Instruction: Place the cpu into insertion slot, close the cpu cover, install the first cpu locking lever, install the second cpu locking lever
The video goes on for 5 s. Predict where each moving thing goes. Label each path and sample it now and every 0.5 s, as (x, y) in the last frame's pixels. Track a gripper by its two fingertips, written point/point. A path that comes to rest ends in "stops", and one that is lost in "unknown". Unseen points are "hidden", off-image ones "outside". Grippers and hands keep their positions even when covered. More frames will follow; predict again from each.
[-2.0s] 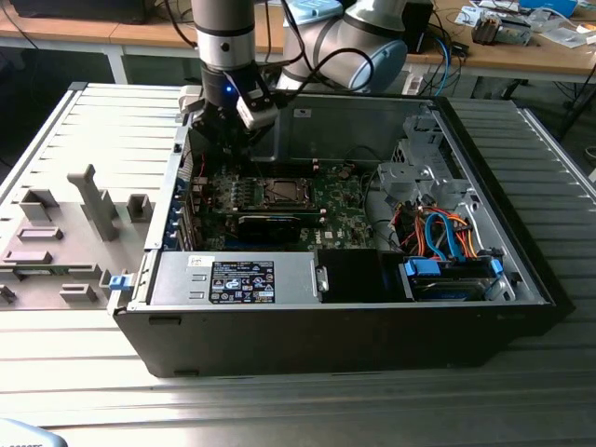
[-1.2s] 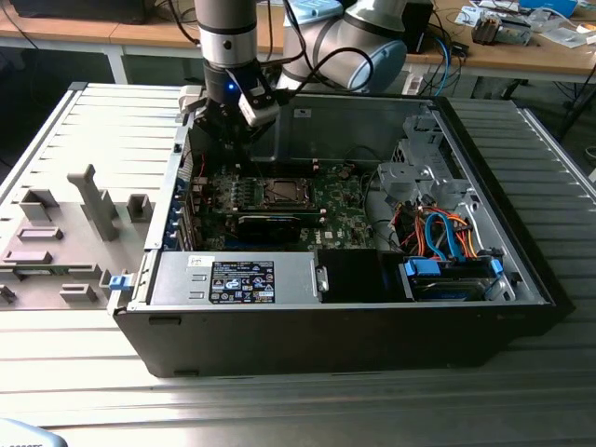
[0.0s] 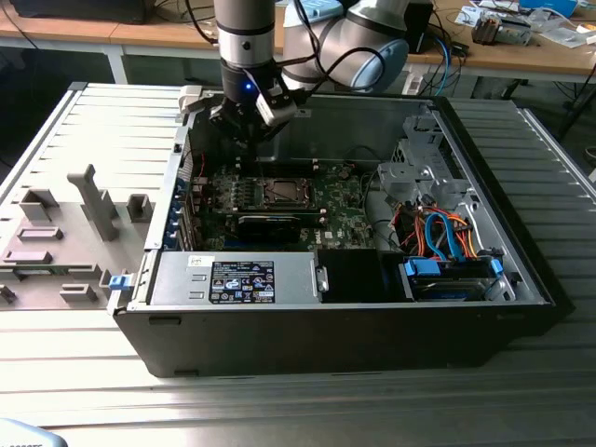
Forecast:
metal CPU locking lever: (259, 160) (264, 160) (269, 161) (277, 165) (281, 168) stops

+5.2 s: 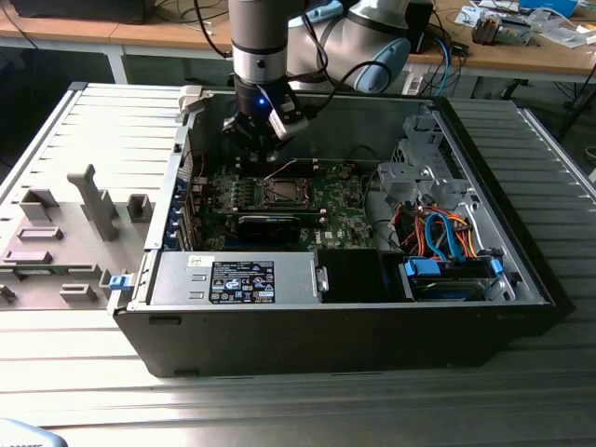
gripper: (264, 167)/(264, 167) (264, 169)/(264, 169) (265, 171)/(265, 171) (266, 173)/(266, 173) (270, 174)/(269, 174) (274, 175)/(273, 175) (278, 177)/(278, 177) (283, 178)/(282, 178) (287, 179)/(287, 179) (290, 179)/(290, 179) (295, 179)/(295, 179)

